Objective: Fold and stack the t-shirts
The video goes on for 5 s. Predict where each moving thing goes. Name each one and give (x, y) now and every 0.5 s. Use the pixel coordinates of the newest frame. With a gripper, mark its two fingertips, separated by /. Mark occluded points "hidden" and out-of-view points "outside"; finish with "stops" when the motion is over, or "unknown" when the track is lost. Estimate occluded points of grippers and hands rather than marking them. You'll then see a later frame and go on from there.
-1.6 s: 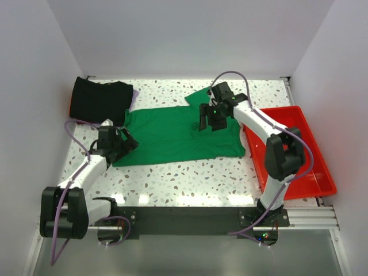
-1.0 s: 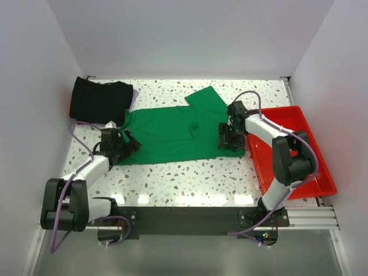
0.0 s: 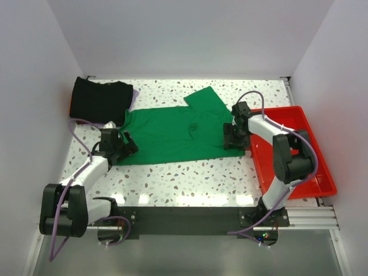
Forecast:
green t-shirt: (184, 133) (184, 133) (184, 133) (184, 139) (185, 145) (185, 151) (183, 158) (182, 164) stops
robot's left gripper: (121, 156)/(137, 148) (129, 145)/(145, 138) (130, 152)/(146, 146) (129, 162)/(143, 152) (126, 165)/(142, 155) (130, 155)/(146, 147) (125, 162)/(141, 153) (125, 168)/(141, 158) (120, 143)/(137, 133) stops
robot's right gripper: (225, 148)/(238, 149) (206, 134)/(219, 134) (206, 144)/(218, 144) (209, 154)/(222, 155) (211, 159)/(225, 160) (202, 148)/(214, 149) (202, 157)/(215, 157) (200, 166)/(213, 166) (201, 135)/(214, 135) (210, 119)/(219, 119) (216, 116)/(224, 117)

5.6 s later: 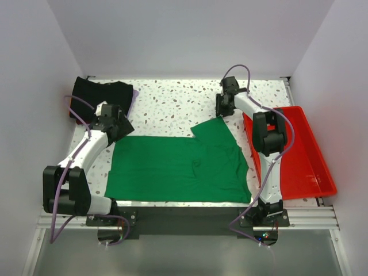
robot's left gripper: (112, 141)/(129, 131) (112, 141)/(129, 130) (111, 143)/(125, 136) (114, 138)/(122, 133) (116, 137)/(120, 135) (118, 134)/(119, 134) (116, 134)/(120, 132) (113, 134)/(119, 131) (114, 133)/(118, 131) (117, 133)/(117, 133) (119, 126)/(119, 126)
robot's right gripper: (216, 116)/(222, 116) (218, 119)/(222, 119) (219, 120)/(219, 120) (219, 120)/(219, 120) (219, 121)/(219, 121) (218, 122)/(218, 122) (217, 113)/(217, 113) (217, 114)/(217, 114) (217, 116)/(217, 116) (217, 116)/(217, 116) (216, 105)/(216, 105)

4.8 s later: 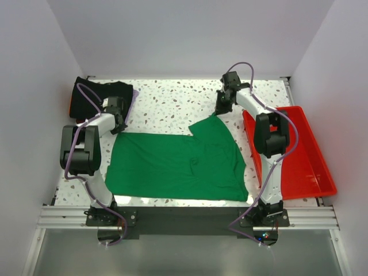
green t-shirt: (181, 163) (182, 152) (179, 154) (179, 159) (179, 162) stops
robot's left gripper: (118, 131)/(118, 131) (120, 123)/(120, 123) (119, 128)/(119, 128) (114, 136)/(114, 136) (109, 140)/(109, 140) (105, 147)/(110, 146) (101, 151)/(117, 144) (113, 148)/(129, 143) stops
robot's right gripper: (216, 114)/(216, 114) (218, 100)/(218, 100) (220, 114)/(220, 114) (225, 131)/(225, 131) (228, 135)/(229, 135) (232, 151)/(232, 151) (222, 158)/(234, 160) (202, 139)/(213, 140) (196, 147)/(205, 147) (200, 151)/(200, 151) (199, 161)/(199, 161)

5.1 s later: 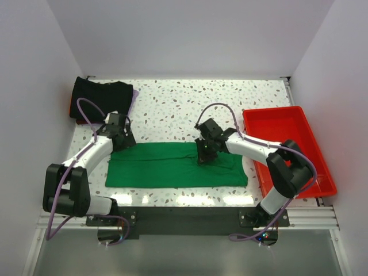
robot's right gripper: (198, 163)/(199, 163) (195, 161)/(205, 159) (197, 151)/(207, 150) (200, 159)/(210, 158) (200, 165)/(209, 164) (196, 171)/(204, 170) (207, 145)/(216, 145) (224, 136)/(234, 138) (227, 140)/(233, 141) (231, 144)/(231, 144) (229, 145)/(233, 145)

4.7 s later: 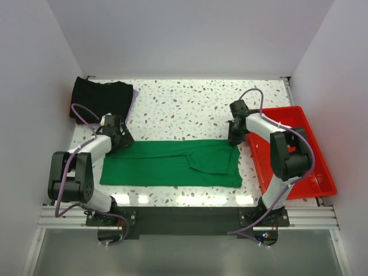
green t-shirt: (172, 163) (171, 163) (171, 163) (172, 162) (173, 156) (173, 152) (174, 152) (174, 152) (178, 147) (186, 144) (197, 143)
robot's left gripper: (114, 151)/(129, 143) (113, 152)/(129, 144) (126, 139)/(143, 134) (131, 154)/(148, 149) (132, 159)/(148, 152) (130, 156)/(147, 149) (135, 158)/(152, 151) (136, 160)/(152, 153) (145, 165)/(160, 159) (168, 167)/(182, 164) (187, 171)/(201, 172)
robot's right gripper: (231, 145)/(231, 145) (225, 139)/(236, 141) (208, 136)/(219, 137) (205, 146)/(216, 147) (200, 128)/(211, 128) (192, 114)/(203, 115) (196, 121)/(210, 122) (196, 130)/(210, 132) (194, 115)/(207, 116) (193, 106)/(206, 107) (191, 103)/(204, 104)

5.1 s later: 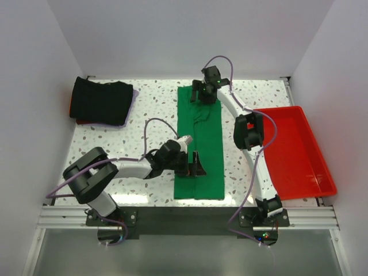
green t-shirt: (200, 143) (199, 143) (199, 143) (199, 143) (199, 143) (199, 143) (199, 143) (199, 143) (199, 142) (199, 138) (198, 132)
robot's left gripper: (191, 173)/(205, 174) (184, 171)/(200, 175) (166, 167)/(184, 171) (161, 180)/(177, 184) (160, 185)/(176, 189) (161, 188)/(177, 192) (165, 191)/(178, 194) (172, 194)/(178, 196) (177, 195)/(177, 196) (179, 176)/(179, 176) (176, 160)/(176, 160)
robot's right gripper: (191, 102)/(204, 104) (190, 102)/(203, 103) (202, 111)/(218, 111) (214, 188)/(228, 188) (219, 194)/(226, 195) (221, 197)/(223, 197) (221, 197)/(222, 197) (221, 197)/(222, 197) (222, 197)/(222, 197) (218, 182)/(219, 182) (219, 164)/(219, 164)

